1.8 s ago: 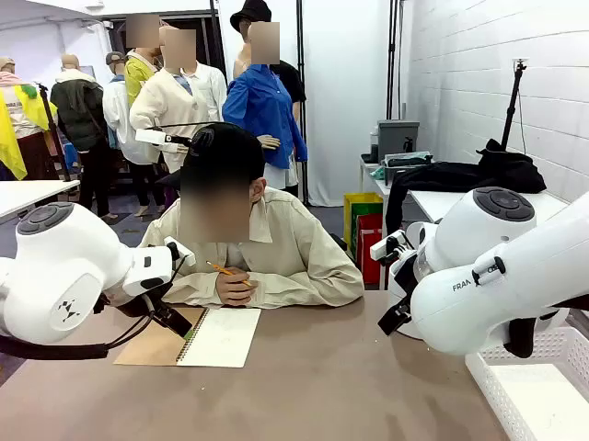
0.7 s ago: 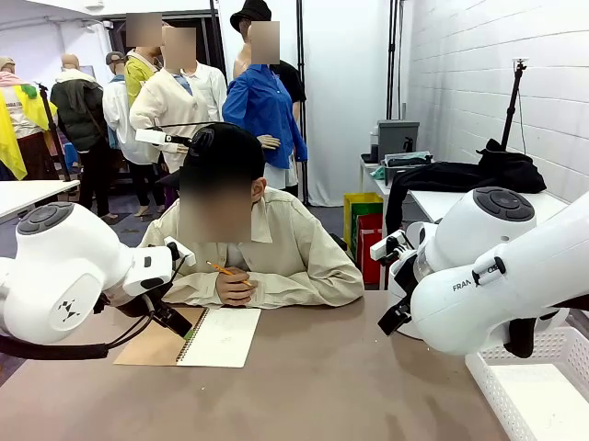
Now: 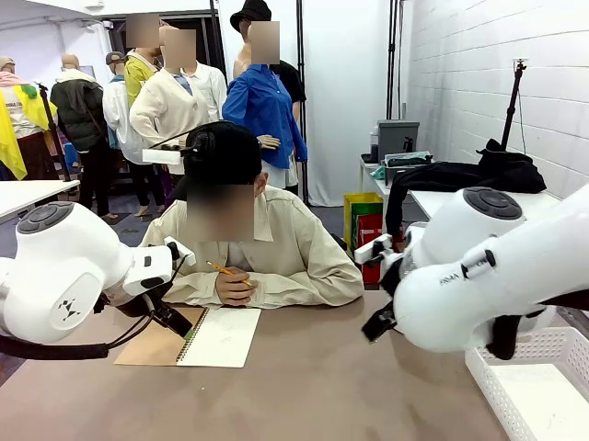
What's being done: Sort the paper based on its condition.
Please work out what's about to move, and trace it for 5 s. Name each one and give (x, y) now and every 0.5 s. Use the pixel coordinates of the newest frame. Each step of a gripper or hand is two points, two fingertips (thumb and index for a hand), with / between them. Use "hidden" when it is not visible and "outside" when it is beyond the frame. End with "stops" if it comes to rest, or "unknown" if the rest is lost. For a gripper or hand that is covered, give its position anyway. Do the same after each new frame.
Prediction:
orange pencil: (230, 275) (198, 289) (208, 303) (208, 304) (208, 304) (211, 304) (211, 307) (210, 308) (209, 306) (206, 308) (202, 309)
hand on the left: (244, 275)/(249, 278) (205, 300)/(209, 308) (217, 309)/(217, 318) (217, 309)/(217, 319) (217, 310)/(217, 320) (219, 310)/(220, 319) (220, 313)/(220, 323) (219, 314)/(218, 324) (218, 313)/(217, 323) (215, 315)/(213, 325) (211, 316)/(208, 328)
hand on the right: outside (225, 273)/(223, 280) (218, 280)/(219, 288) stops
robot's left gripper: (193, 337)/(165, 318) (200, 324)/(173, 308) (176, 306)/(160, 287) (140, 276)/(127, 257) (134, 258)/(119, 238) (131, 237)/(117, 217) (115, 212)/(100, 189) (106, 211)/(92, 187) (106, 210)/(92, 186) stops
robot's right gripper: (403, 318)/(371, 338) (359, 316)/(328, 337) (349, 280)/(320, 301) (363, 235)/(334, 257) (377, 220)/(348, 242) (370, 211)/(340, 233) (367, 188)/(334, 206) (369, 181)/(336, 199) (370, 181)/(336, 199) (386, 174)/(352, 193) (389, 179)/(355, 199)

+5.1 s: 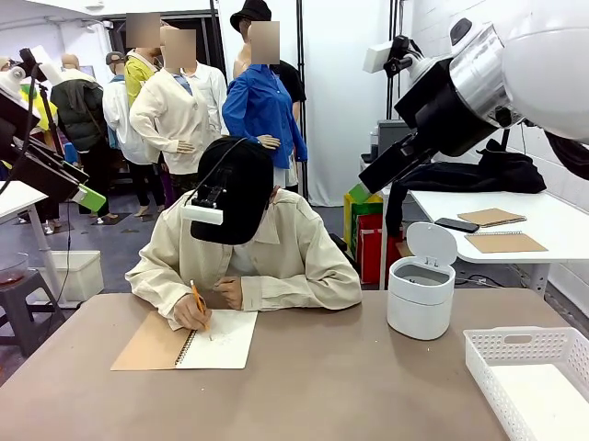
orange pencil: (202, 310) (204, 307) (204, 305) (179, 307) (162, 330) (168, 332) (168, 332) (168, 332) (168, 332) (167, 319) (165, 306)
white sheet of notebook paper: (220, 339) (220, 339) (220, 339) (220, 339) (220, 339) (220, 338) (227, 330) (233, 322) (240, 313) (232, 315) (224, 316)
hand on the left: (210, 316)/(207, 328) (213, 313)/(211, 325) (213, 312)/(211, 322) (191, 311)/(188, 323) (175, 339)/(171, 353) (182, 341)/(176, 355) (182, 341)/(176, 355) (182, 341)/(176, 355) (182, 342)/(176, 355) (185, 328)/(179, 339) (187, 314)/(181, 323)
hand on the right: (215, 281)/(214, 289) (215, 281)/(215, 289) (216, 281)/(216, 288) (215, 274)/(216, 284) (211, 356)/(212, 379) (217, 344)/(213, 355) (235, 333)/(228, 344) (253, 322)/(244, 333) (271, 311)/(260, 322) (263, 310)/(255, 319) (254, 309)/(250, 317)

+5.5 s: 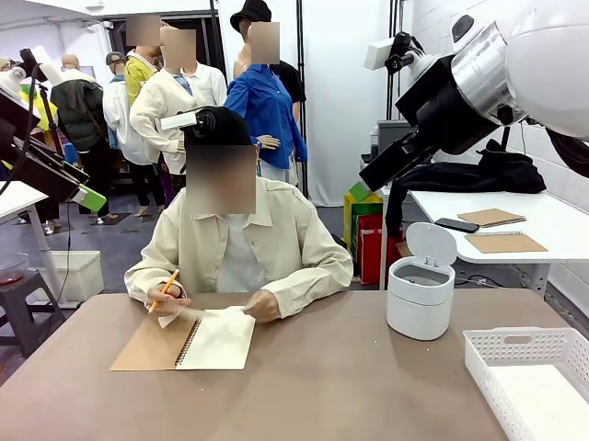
orange pencil: (163, 293) (168, 291) (180, 286) (186, 285) (202, 294) (206, 302) stops
white sheet of notebook paper: (216, 317) (267, 293) (280, 268) (283, 277) (289, 282) (295, 285) (298, 285) stops
hand on the left: (190, 300)/(184, 308) (192, 300)/(185, 303) (196, 287)/(197, 293) (196, 288)/(201, 300) (209, 295)/(213, 306) (212, 300)/(212, 311) (212, 301)/(215, 312) (213, 300)/(217, 311) (213, 301)/(217, 312) (212, 300)/(214, 311) (211, 299)/(212, 310)
hand on the right: (245, 308)/(245, 314) (279, 291)/(275, 301) (285, 277)/(281, 286) (288, 280)/(282, 290) (293, 282)/(284, 293) (296, 283)/(286, 295) stops
robot's right gripper: (390, 176)/(356, 195) (390, 176)/(356, 195) (390, 176)/(356, 195) (390, 176)/(356, 195) (383, 188)/(348, 191) (360, 201)/(331, 171) (364, 236)/(333, 206) (368, 230)/(338, 198) (360, 257)/(331, 222) (345, 279)/(316, 243) (339, 298)/(309, 261)

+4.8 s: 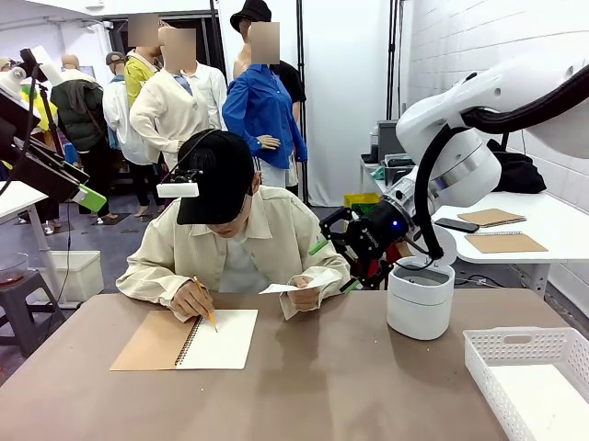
white sheet of notebook paper: (301, 284) (302, 283) (303, 282) (305, 281) (306, 279) (316, 282) (326, 286) (360, 296) (430, 316) (501, 336) (522, 351)
robot's right gripper: (340, 293)/(310, 257) (332, 296)/(305, 258) (332, 296)/(305, 257) (332, 296)/(305, 258) (323, 291)/(310, 273) (318, 281)/(317, 280) (321, 274)/(320, 274) (365, 282)/(365, 281) (459, 301)/(458, 300) (502, 329)/(502, 329) (546, 352)/(546, 352)

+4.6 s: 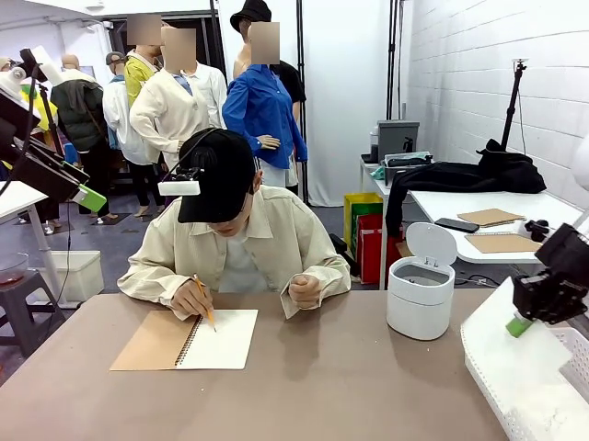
orange pencil: (205, 303) (206, 303) (206, 304) (207, 304) (208, 305) (208, 305) (209, 303) (188, 309) (175, 319) (177, 325) (178, 326)
white sheet of notebook paper: (515, 340) (523, 354) (531, 368) (538, 382) (541, 385) (543, 388) (543, 388) (542, 392) stops
hand on the left: (210, 299)/(211, 311) (210, 299)/(212, 311) (210, 299)/(213, 311) (211, 300)/(214, 311) (211, 301)/(215, 312) (212, 301)/(216, 312) (214, 300)/(218, 311) (199, 307)/(198, 322) (188, 319)/(185, 336) (189, 326)/(186, 343) (190, 328)/(186, 345)
hand on the right: (295, 279)/(290, 288) (295, 279)/(290, 288) (295, 279)/(289, 288) (294, 279)/(289, 288) (294, 279)/(289, 288) (295, 279)/(289, 288) (295, 279)/(290, 288) (265, 309)/(261, 321) (234, 340)/(230, 355) (229, 344)/(227, 355) (230, 333)/(232, 341)
robot's right gripper: (512, 334)/(512, 333) (552, 357)/(551, 357) (562, 382)/(561, 382) (566, 399)/(565, 399) (560, 387)/(559, 387) (562, 389)/(562, 389) (565, 390)/(560, 388) outside/(570, 367) outside/(580, 329) outside/(576, 335) (536, 278)/(498, 287)

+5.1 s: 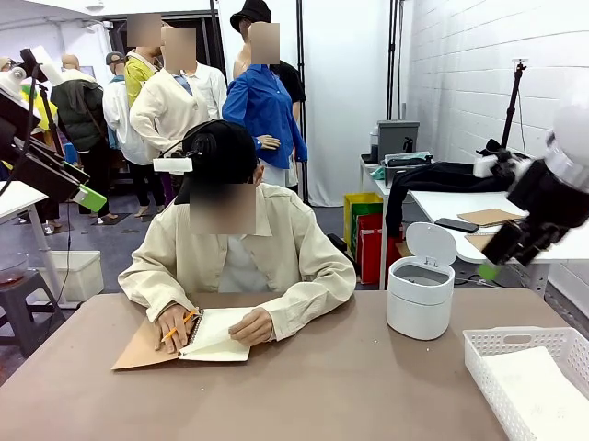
orange pencil: (178, 326) (178, 327) (177, 317) (178, 309) (161, 311) (164, 310) (166, 308) (169, 307) (177, 306) (198, 306) (208, 310)
white sheet of notebook paper: (223, 333) (236, 317) (237, 312) (215, 307) (198, 299) (221, 294) (244, 290) (264, 278) (281, 264) (293, 265) (300, 267)
hand on the left: (190, 328)/(186, 345) (190, 329)/(184, 345) (189, 319)/(186, 334) (191, 301)/(199, 313) (180, 304)/(187, 314) (183, 303)/(186, 312) (186, 302)/(184, 310) (187, 300)/(184, 308) (188, 299)/(190, 309) (201, 301)/(208, 312) (210, 305)/(214, 315)
hand on the right: (230, 330)/(231, 338) (262, 315)/(260, 324) (269, 311)/(265, 318) (244, 303)/(243, 313) (232, 290)/(236, 308) (248, 290)/(249, 305) (265, 290)/(262, 302) (277, 284)/(272, 294) (286, 275)/(280, 284) (293, 272)/(287, 281) (297, 272)/(290, 281)
robot's right gripper: (521, 264)/(484, 276) (444, 204)/(418, 223) (374, 179)/(349, 195) (344, 169)/(316, 180) (342, 168)/(314, 179) (342, 168)/(314, 179) (342, 168)/(314, 179) (342, 168)/(314, 179) (342, 168)/(314, 179) (342, 168)/(314, 179) (340, 191)/(310, 191)

